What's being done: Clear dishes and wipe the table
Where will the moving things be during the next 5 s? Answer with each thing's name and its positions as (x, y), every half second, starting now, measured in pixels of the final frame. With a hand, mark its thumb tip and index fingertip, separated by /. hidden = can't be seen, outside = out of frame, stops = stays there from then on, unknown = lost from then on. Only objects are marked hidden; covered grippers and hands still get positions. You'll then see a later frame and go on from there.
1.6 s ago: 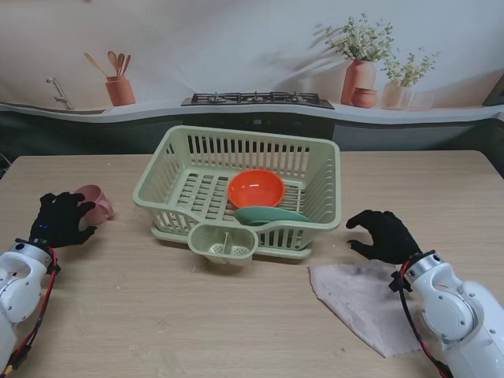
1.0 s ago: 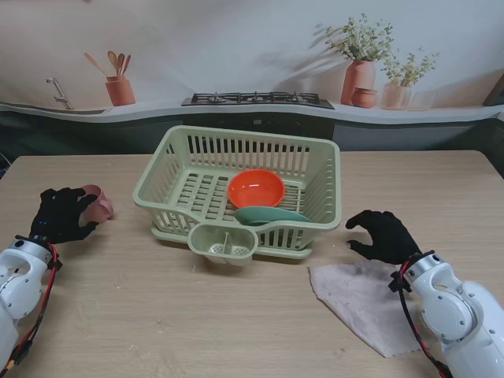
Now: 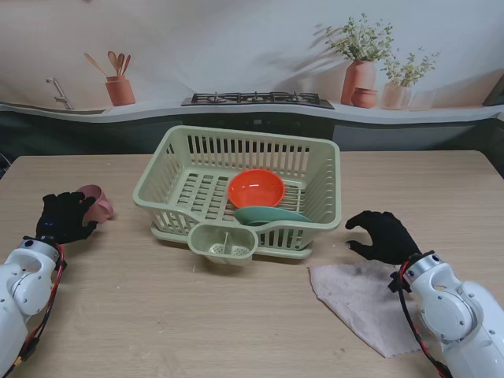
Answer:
pink mug: (94, 205) (94, 204) (93, 204) (92, 205) (89, 206) (88, 196) (88, 178) (96, 157) (120, 140) (154, 133) (186, 139)
left black-gloved robot hand: (96, 222)/(94, 199) (95, 217)/(95, 201) (94, 213)/(95, 202) (93, 214)/(96, 204) (92, 213)/(94, 201) (90, 203)/(91, 190) (86, 187)/(88, 173) (93, 165)/(94, 151) (115, 146)/(117, 131) (149, 138)/(152, 120) (181, 141)/(187, 123)
right black-gloved robot hand: (346, 243)/(346, 226) (347, 243)/(346, 226) (347, 243)/(346, 226) (347, 243)/(346, 226) (347, 242)/(347, 226) (349, 241)/(348, 225) (351, 239)/(350, 223) (351, 238)/(351, 222) (352, 238)/(352, 221) (354, 237)/(353, 220) (356, 236)/(355, 219)

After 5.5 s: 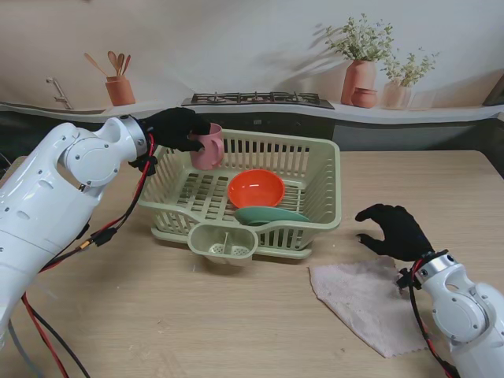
pink mug: (206, 146) (209, 156) (217, 160) (220, 167) (220, 170) (220, 174) stops
left black-gloved robot hand: (202, 147)/(209, 130) (207, 156)/(213, 140) (217, 160)/(222, 144) (219, 167)/(224, 151) (219, 170)/(223, 155) (219, 174)/(223, 159) (219, 175)/(223, 162) (219, 176)/(223, 165) (220, 177)/(224, 169) (219, 171)/(223, 164) (216, 159)/(221, 152)

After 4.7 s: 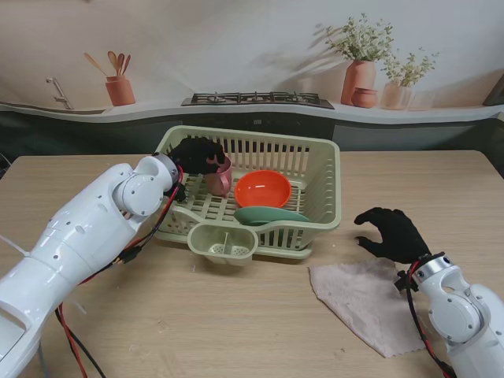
left black-gloved robot hand: (218, 168)/(223, 161) (215, 153)/(219, 146) (197, 143)/(202, 134) (166, 148)/(170, 138) (143, 166)/(146, 155) (129, 188)/(131, 176) (123, 209)/(125, 196) (126, 223)/(127, 210) (129, 237)/(130, 225) (127, 245)/(128, 233) (122, 250)/(122, 239)
right black-gloved robot hand: (355, 239)/(355, 222) (356, 238)/(355, 222) (356, 238)/(355, 221) (355, 239)/(355, 222) (353, 240)/(353, 224) (352, 240)/(352, 225) (350, 242)/(350, 226) (350, 244)/(350, 228) (350, 247)/(350, 231) (352, 255)/(350, 238) (355, 267)/(350, 248)

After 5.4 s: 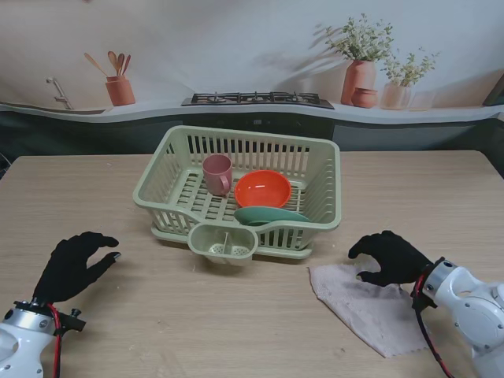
pale lilac cloth: (372, 304) (372, 304) (372, 304) (372, 304) (377, 304) (385, 296) (383, 276) (384, 280) (390, 292) (375, 266) (379, 272)
left black-gloved robot hand: (119, 254)/(118, 243) (114, 261)/(111, 251) stops
right black-gloved robot hand: (358, 276)/(350, 256) (354, 291)/(345, 269) (351, 310)/(339, 283) (352, 307)/(335, 283) (360, 299)/(340, 278) (372, 288)/(353, 265) (373, 268)/(359, 243) (375, 273)/(361, 249) (381, 283)/(365, 258) (364, 258)/(351, 234) (368, 267)/(354, 243)

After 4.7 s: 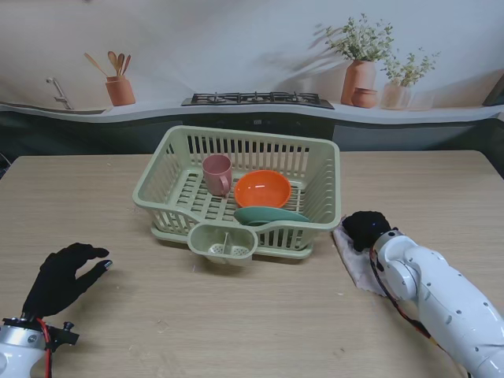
pale lilac cloth: (369, 256) (387, 284) (387, 280) (379, 257) (389, 276) (394, 272) (383, 255) (380, 260) (384, 258) (387, 243) (372, 244)
right black-gloved robot hand: (357, 249)/(345, 226) (376, 281)/(361, 256) (376, 275)/(361, 249) (366, 254)/(354, 230) (379, 272)/(364, 247) (383, 267)/(369, 242) (371, 250)/(359, 226) (370, 259)/(356, 235) (374, 259)/(360, 235) (373, 241)/(363, 218) (357, 243)/(347, 222)

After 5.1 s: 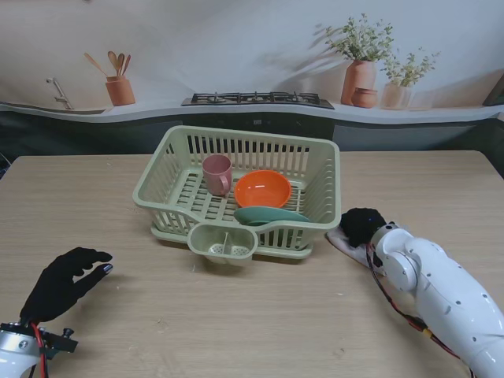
pale lilac cloth: (369, 245) (391, 270) (391, 249) (384, 238) (393, 267) (401, 294) (363, 310) (395, 309) (412, 312) (350, 318) (338, 313)
right black-gloved robot hand: (353, 245)/(343, 224) (381, 280)/(364, 254) (379, 257)/(366, 233) (372, 246)/(362, 223) (386, 275)/(369, 250) (395, 302)/(373, 278) (353, 315)/(329, 296) (389, 315)/(365, 295) (404, 319)/(377, 298) (340, 322)/(316, 304) (328, 317)/(310, 308)

